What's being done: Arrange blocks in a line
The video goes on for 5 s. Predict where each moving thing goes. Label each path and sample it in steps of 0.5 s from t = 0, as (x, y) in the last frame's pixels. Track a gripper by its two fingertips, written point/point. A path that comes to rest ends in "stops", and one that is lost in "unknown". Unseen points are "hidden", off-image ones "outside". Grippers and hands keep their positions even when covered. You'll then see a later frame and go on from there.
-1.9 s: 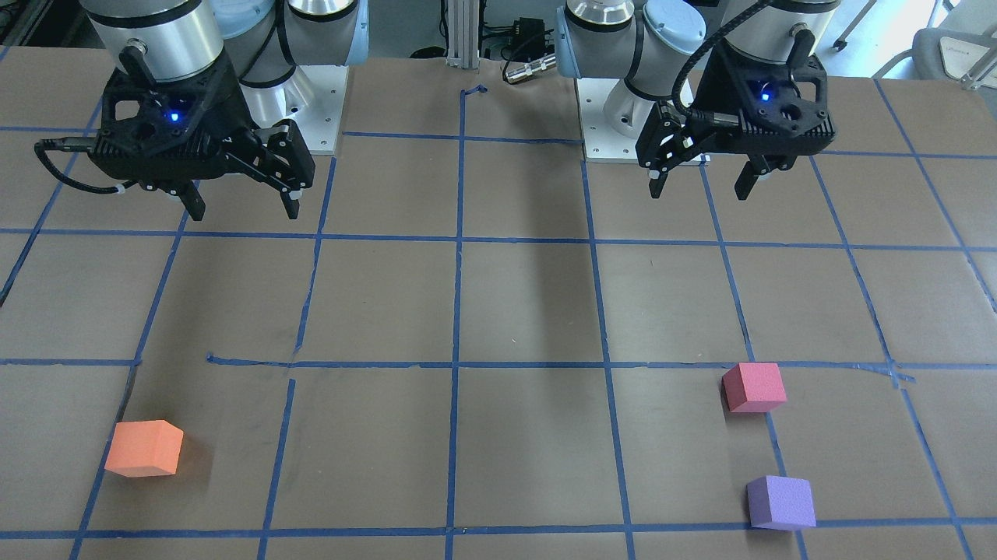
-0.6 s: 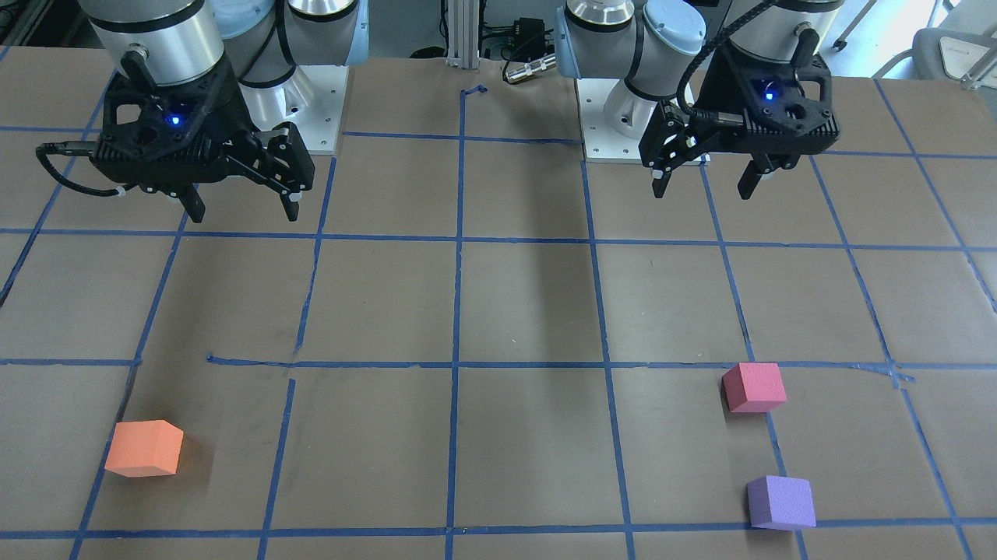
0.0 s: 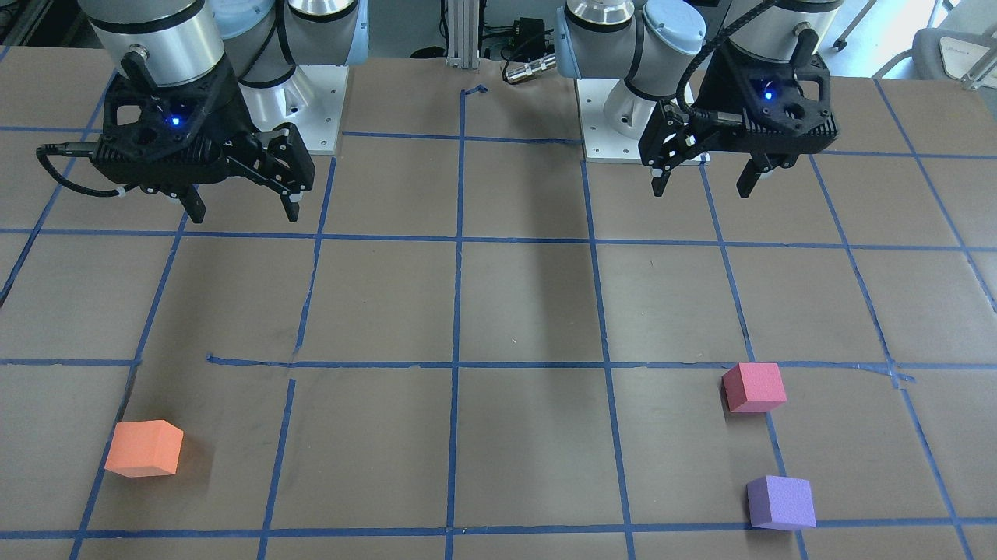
orange cube: (145, 448) (145, 448) (145, 448) (145, 448) (145, 448) (145, 448) (145, 448) (142, 451) (200, 454) (309, 458) (412, 460)
robot's left gripper: (736, 194)/(658, 194) (729, 196)/(652, 194) (727, 195)/(651, 194) (727, 195)/(651, 194) (727, 197)/(651, 196) (725, 198)/(649, 197) (730, 206)/(653, 205) (732, 208)/(656, 207) (732, 213)/(656, 212) (737, 211)/(660, 211) (766, 214)/(689, 213)
robot's right gripper: (292, 216)/(205, 218) (286, 227)/(199, 228) (251, 264)/(166, 260) (183, 357)/(105, 346) (158, 423)/(88, 416) (167, 446)/(99, 447) (170, 452)/(108, 454) (161, 455)/(118, 457) (179, 464)/(134, 467) (305, 462)/(260, 468) (440, 455)/(399, 459)

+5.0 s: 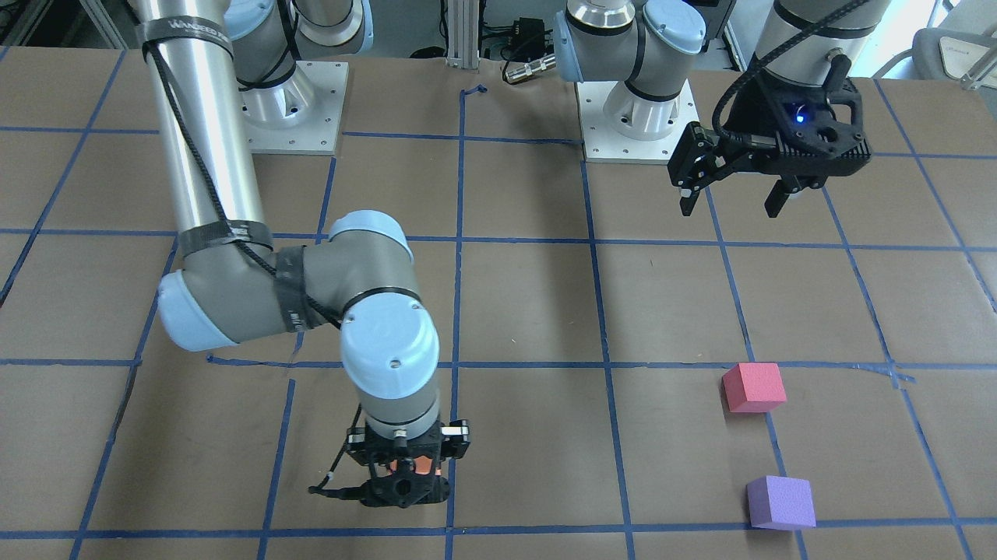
orange cube: (410, 460) (448, 456) (483, 451) (480, 444) (478, 440) (478, 440) (478, 440) (479, 442) (480, 445) (478, 448) (496, 450)
robot's left gripper: (764, 214)/(686, 213) (799, 217)/(721, 215) (811, 217)/(734, 215) (810, 219)/(733, 216) (795, 234)/(718, 231) (708, 298)/(631, 296) (600, 366)/(529, 367) (540, 419)/(474, 424) (510, 433)/(449, 447) (501, 441)/(444, 455) (497, 447)/(461, 454)
robot's right gripper: (432, 456)/(390, 460) (490, 443)/(451, 443) (494, 441)/(455, 441) (501, 436)/(447, 437) (472, 357)/(396, 355) (387, 221)/(303, 218) (324, 177)/(241, 170) (316, 181)/(233, 173) stops

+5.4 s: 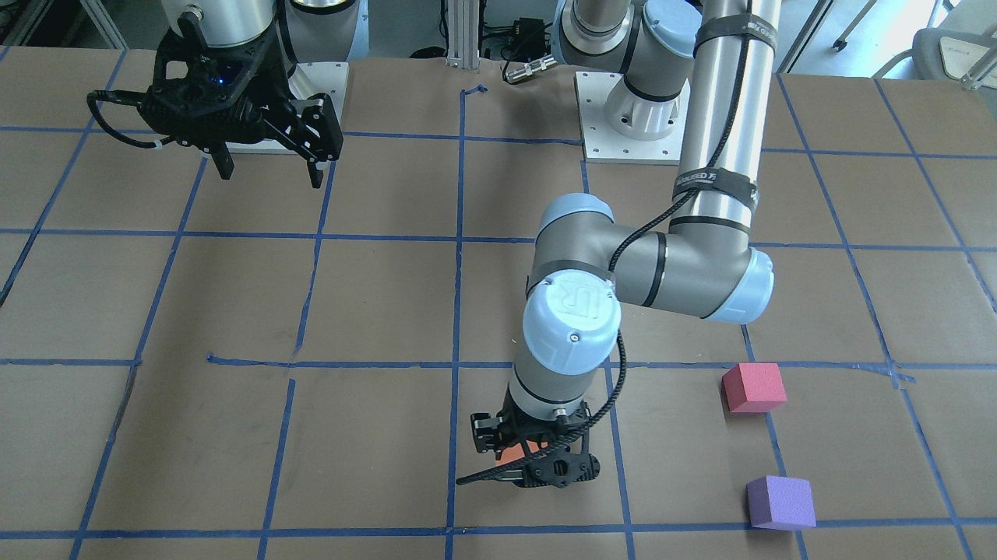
orange cube: (520, 450) (644, 460) (712, 453) (774, 445) (775, 445) (775, 445) (776, 443) (779, 440) (775, 437) (767, 434) (763, 431)
robot's left gripper: (538, 449)/(499, 454) (655, 461)/(616, 464) (751, 459)/(712, 459) (790, 450)/(751, 447) (800, 457)/(761, 455) (790, 452)/(753, 452) (788, 450)/(752, 450) (796, 443)/(761, 443) (789, 443)/(755, 446) (776, 435)/(743, 438) (774, 433)/(741, 436)

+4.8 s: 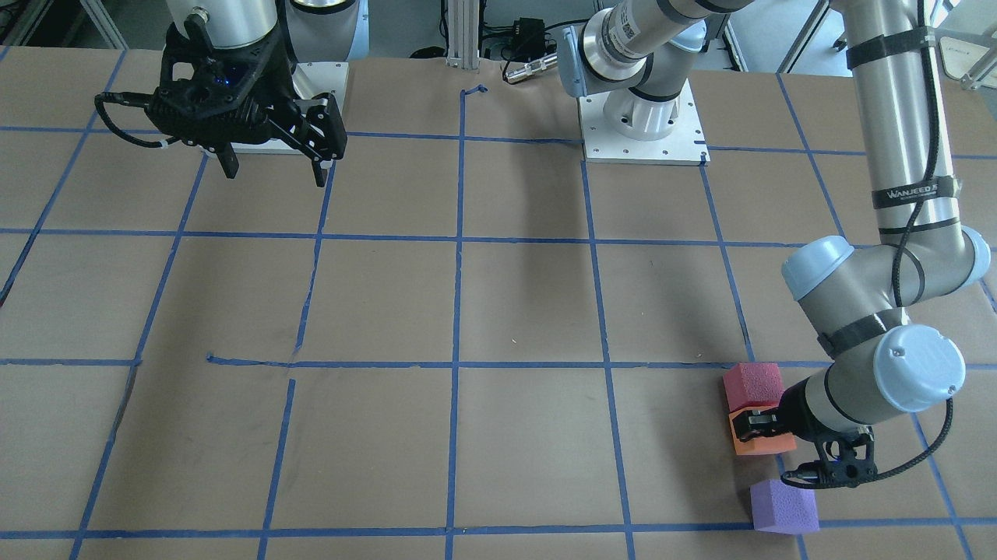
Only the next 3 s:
robot's left gripper: (774, 433)/(741, 436) (778, 435)/(742, 437) (793, 445)/(749, 445) (762, 423)/(711, 418) (779, 354)/(719, 347) (733, 256)/(664, 248) (700, 212)/(632, 200)

